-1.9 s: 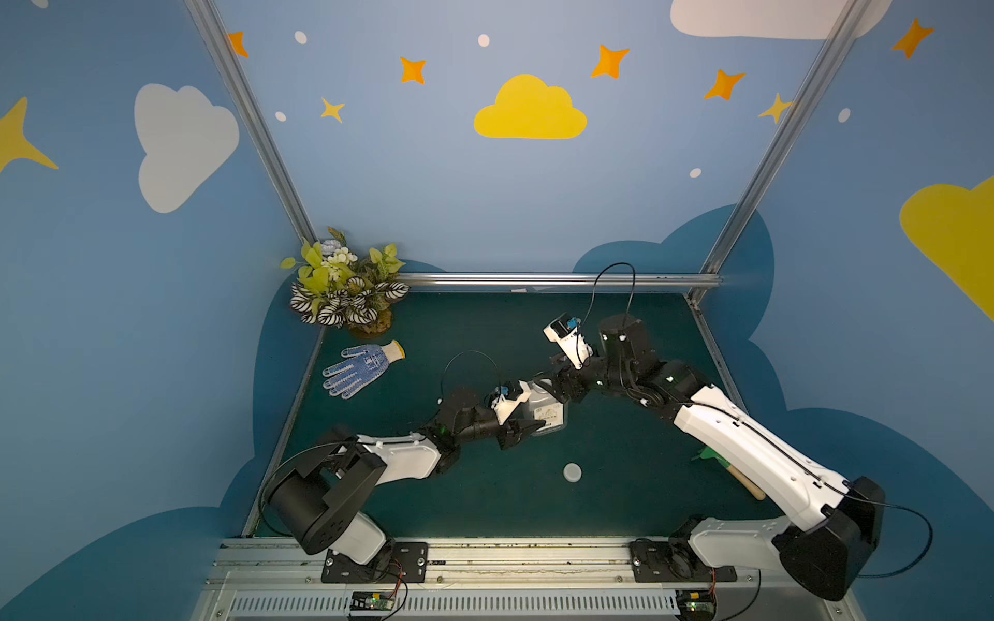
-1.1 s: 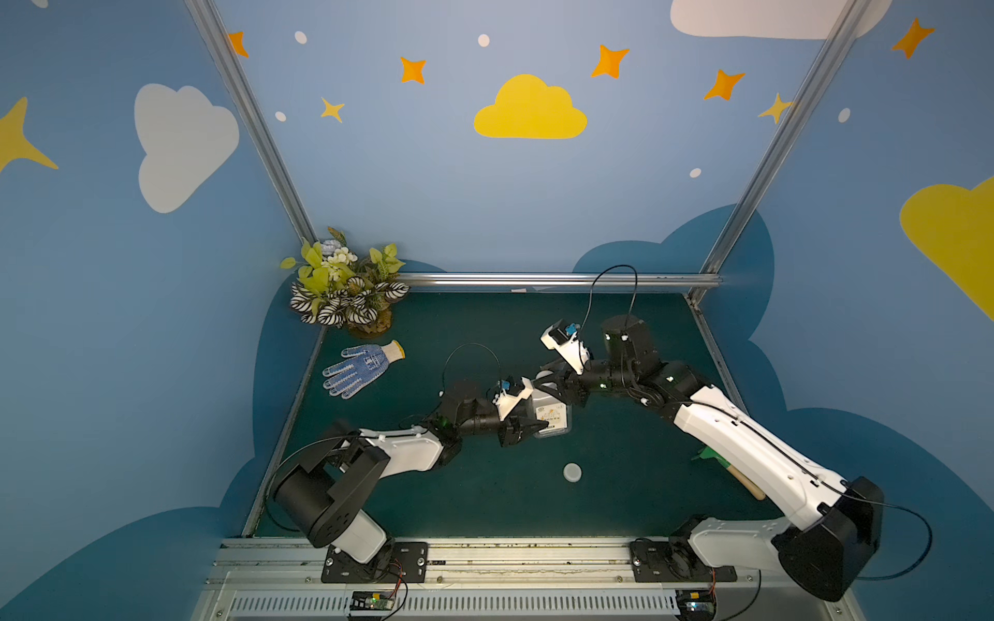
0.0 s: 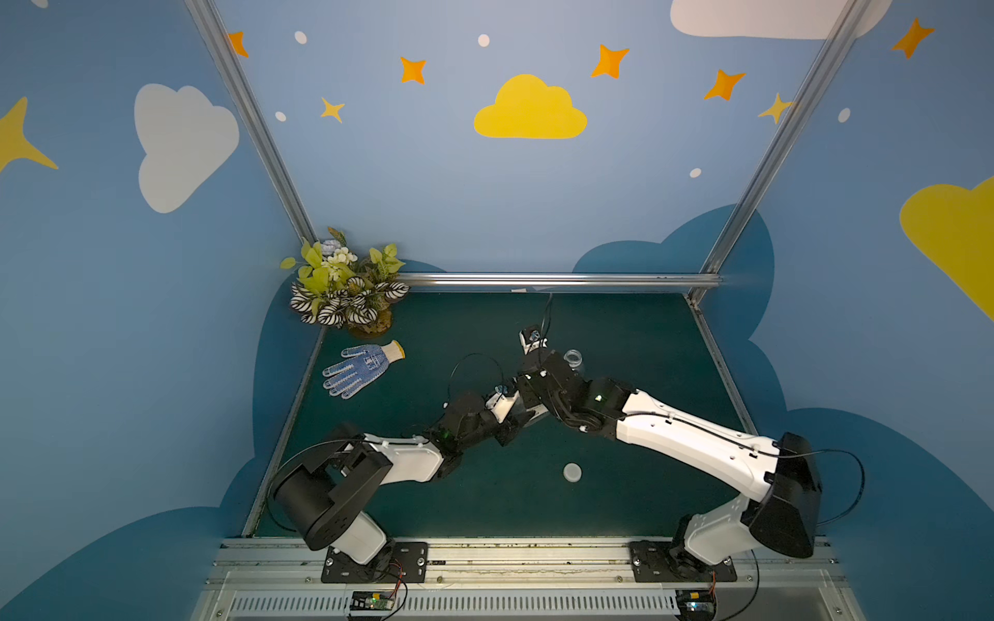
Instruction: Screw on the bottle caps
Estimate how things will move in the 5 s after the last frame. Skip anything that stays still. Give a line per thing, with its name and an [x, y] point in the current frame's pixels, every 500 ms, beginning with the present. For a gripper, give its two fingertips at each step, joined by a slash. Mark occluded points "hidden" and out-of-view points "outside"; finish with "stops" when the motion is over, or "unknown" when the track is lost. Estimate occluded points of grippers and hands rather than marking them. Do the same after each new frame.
square clear bottle with label: [533, 402] [533, 402] [539, 402] [548, 405] [550, 408] [550, 408] [547, 407] [540, 402] [543, 402] [548, 405] [552, 409]
left gripper: [536, 411]/[522, 397] [537, 413]/[522, 399] [542, 413]/[530, 397] [547, 417]/[540, 400] [548, 420]/[543, 403] [548, 422]/[544, 404] [547, 420]/[541, 402] [544, 413]/[534, 397] [546, 414]/[535, 397] [549, 416]/[540, 399] [551, 421]/[545, 403]
right gripper: [523, 388]/[517, 376] [527, 388]/[519, 376] [525, 385]/[530, 373] [539, 373]/[548, 361] [538, 376]/[548, 362] [536, 381]/[544, 367] [533, 379]/[541, 367] [531, 381]/[530, 368] [535, 383]/[532, 369] [544, 381]/[548, 368] [550, 379]/[560, 367]

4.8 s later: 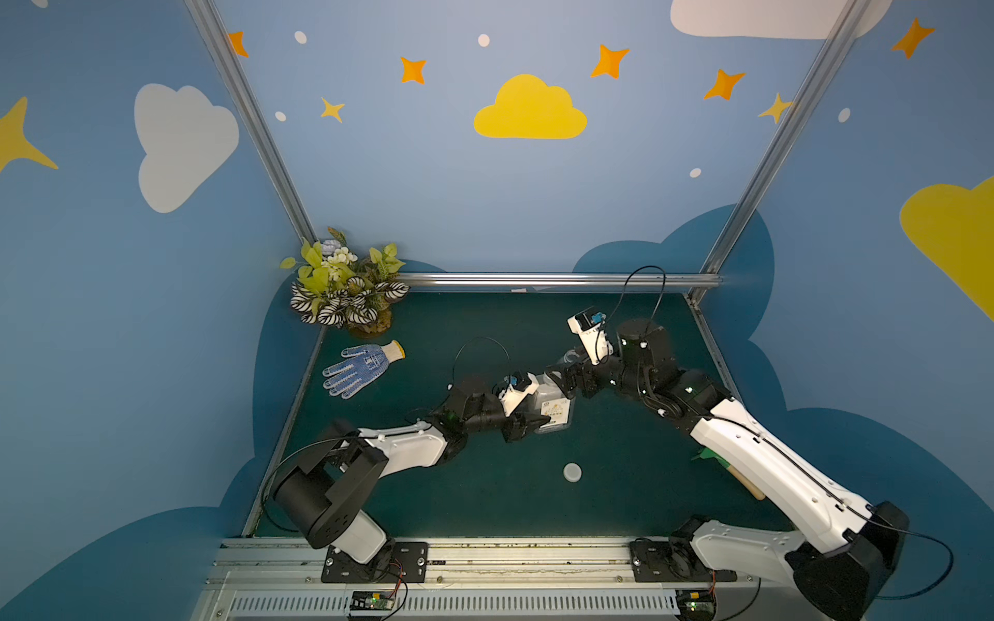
right gripper: [550, 379]/[559, 366] [551, 379]/[562, 368] [547, 381]/[557, 369] [542, 387]/[551, 373] [538, 388]/[545, 374] [534, 387]/[542, 374] [543, 380]/[552, 369] [542, 381]/[552, 368] [536, 385]/[545, 371] stops

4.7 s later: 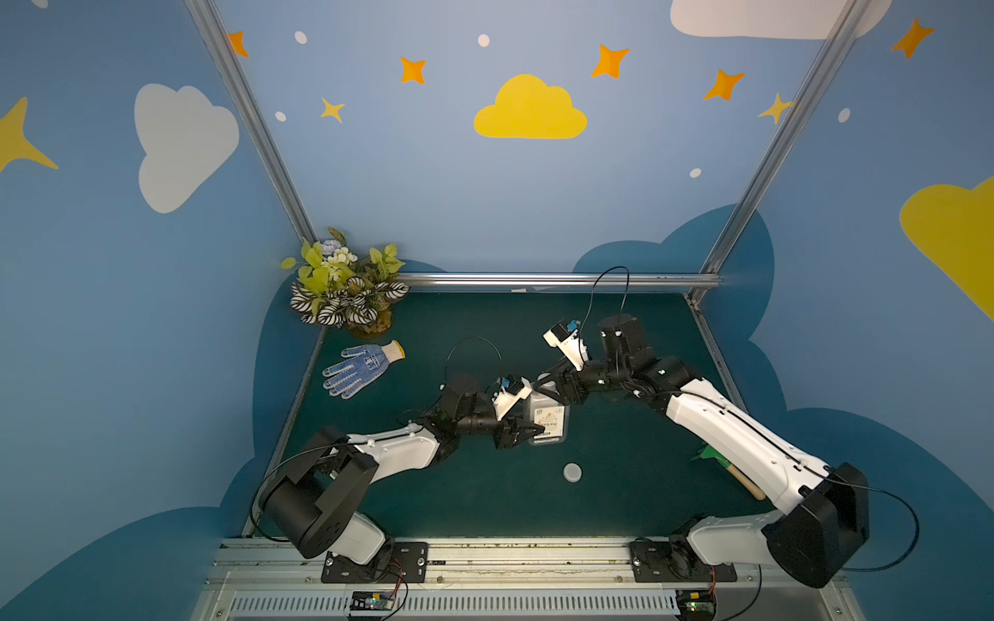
square clear bottle with label: [547, 415] [543, 416] [538, 417] [535, 418] [534, 416] [542, 413] [545, 412] [545, 413] [541, 410] [530, 406] [504, 386]
left gripper: [545, 428]/[540, 410] [542, 429]/[536, 410] [539, 430]/[532, 411] [536, 430]/[528, 412] [536, 428]/[528, 411] [541, 426]/[535, 408] [544, 426]/[537, 408] [544, 427]/[537, 408] [543, 424]/[534, 406] [534, 419]/[520, 404] [511, 400]/[493, 391]
right gripper: [534, 387]/[542, 374] [531, 388]/[538, 377] [527, 389]/[534, 379] [524, 392]/[526, 381] [525, 393]/[522, 380] [537, 379]/[545, 369] [536, 381]/[547, 369] [533, 385]/[542, 371] [530, 384]/[537, 371] [538, 393]/[537, 379] [571, 401]/[566, 381]

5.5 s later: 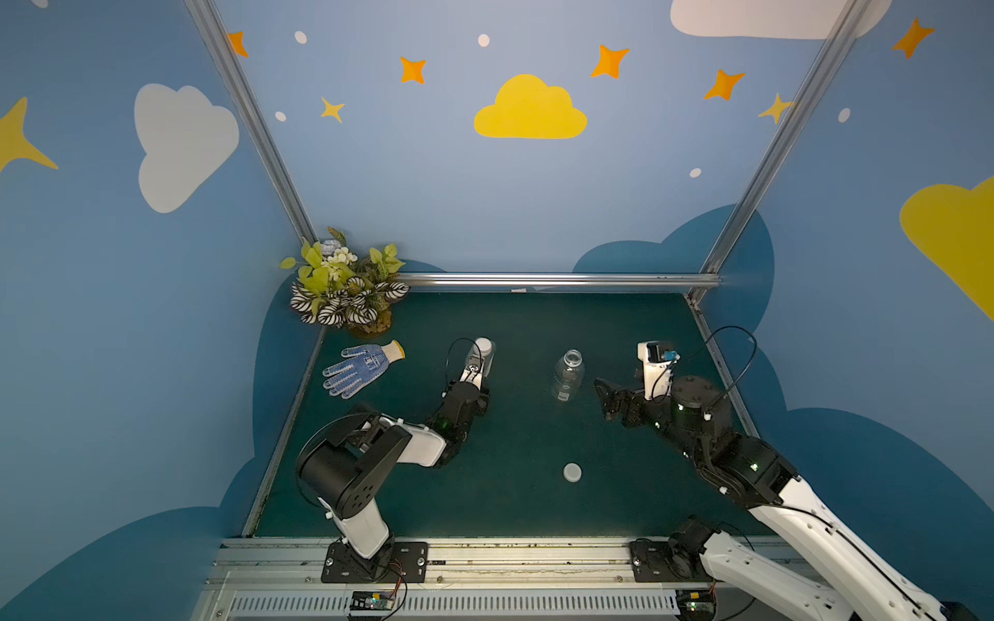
round clear bottle: [568, 376] [568, 376] [568, 376] [568, 376] [568, 376] [568, 376] [568, 376] [568, 376] [565, 376] [554, 387] [538, 402]
left gripper: [488, 382]/[466, 377] [488, 382]/[464, 377] [485, 388]/[460, 385] [498, 423]/[450, 413] [533, 442]/[482, 419] [571, 431]/[527, 399] [579, 400]/[542, 375] [582, 385]/[550, 367] [579, 379]/[555, 368] [566, 390]/[543, 378] [550, 407]/[527, 394]
right gripper: [604, 410]/[595, 382] [606, 418]/[598, 390] [606, 421]/[595, 390] [606, 420]/[597, 390] [614, 418]/[609, 390] [625, 423]/[622, 397] [626, 432]/[623, 405] [624, 433]/[620, 407] [623, 434]/[618, 408] [608, 445]/[602, 420] [582, 473]/[575, 449]

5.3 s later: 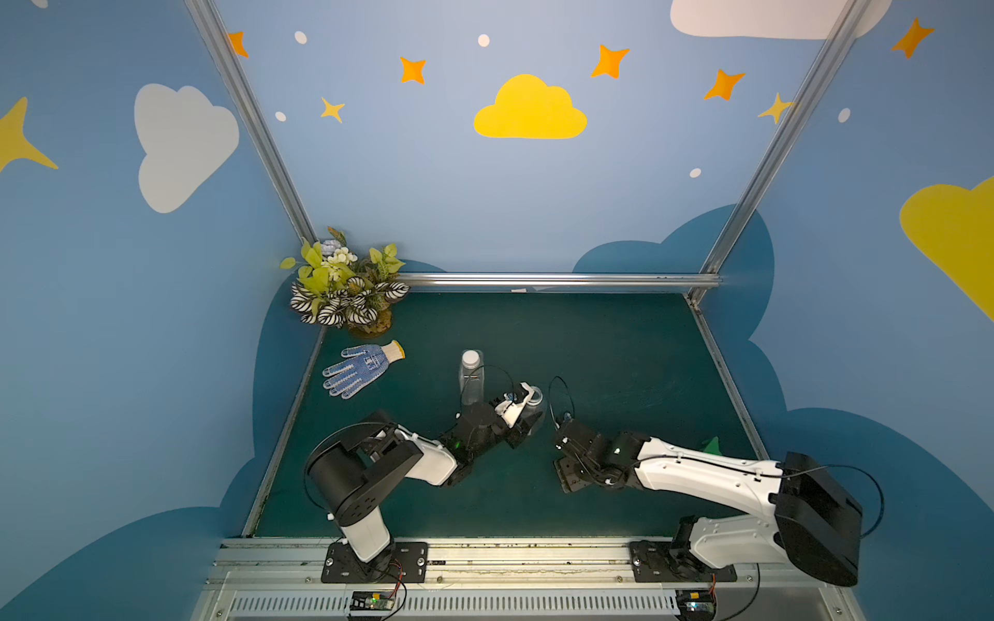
round clear bottle: [528, 411] [528, 411] [529, 412] [529, 413] [528, 414] [528, 413] [528, 411] [528, 411] [531, 410] [543, 416] [557, 425]
left gripper: [540, 418]/[517, 404] [539, 418]/[517, 404] [538, 419]/[517, 405] [537, 422]/[517, 406] [536, 424]/[516, 409] [536, 425]/[516, 410] [536, 426]/[516, 410] [536, 427]/[516, 411] [540, 424]/[518, 410] [550, 431]/[531, 414] [563, 440]/[546, 421]
right gripper: [567, 491]/[559, 466] [568, 491]/[559, 467] [568, 491]/[560, 470] [573, 487]/[566, 468] [583, 478]/[578, 461] [595, 474]/[590, 456] [603, 474]/[598, 457] [606, 474]/[599, 457] [605, 469]/[599, 452] [608, 447]/[603, 430] [600, 424]/[595, 408]

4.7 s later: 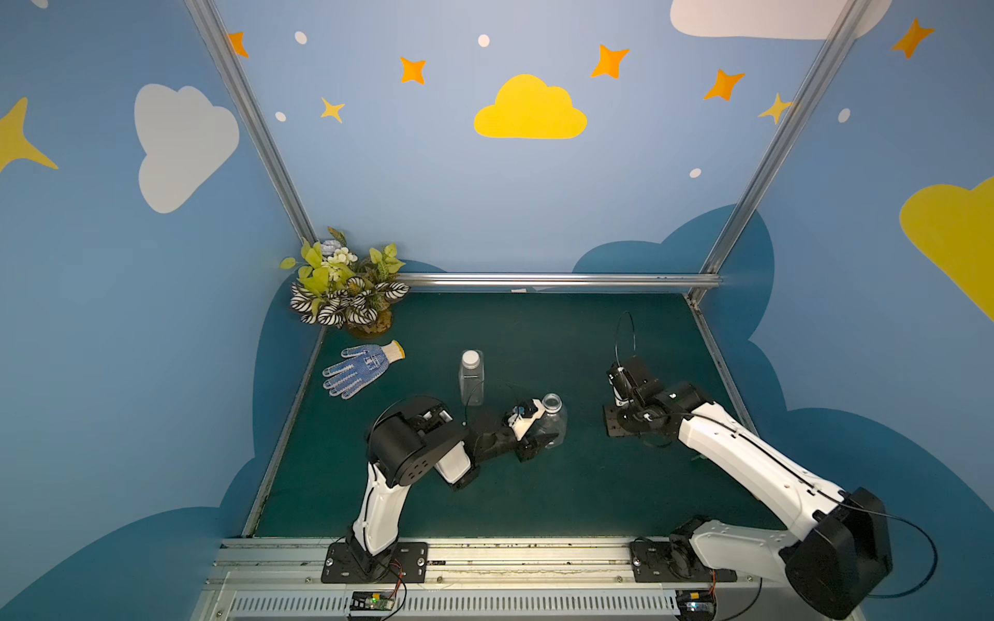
round clear bottle: [550, 421] [560, 427] [564, 429] [565, 430] [564, 431] [562, 437] stops
left gripper: [556, 436]/[539, 418] [566, 442]/[549, 423] [570, 445]/[553, 426] [570, 448]/[553, 427] [568, 450]/[552, 429] [565, 455]/[550, 435] stops
right gripper: [610, 435]/[606, 418] [595, 421]/[590, 405] [587, 421]/[582, 406] [589, 422]/[585, 406] [602, 419]/[596, 403] [612, 415]/[604, 399] [595, 422]/[587, 408] [579, 430]/[571, 417] [565, 437]/[557, 424] stops

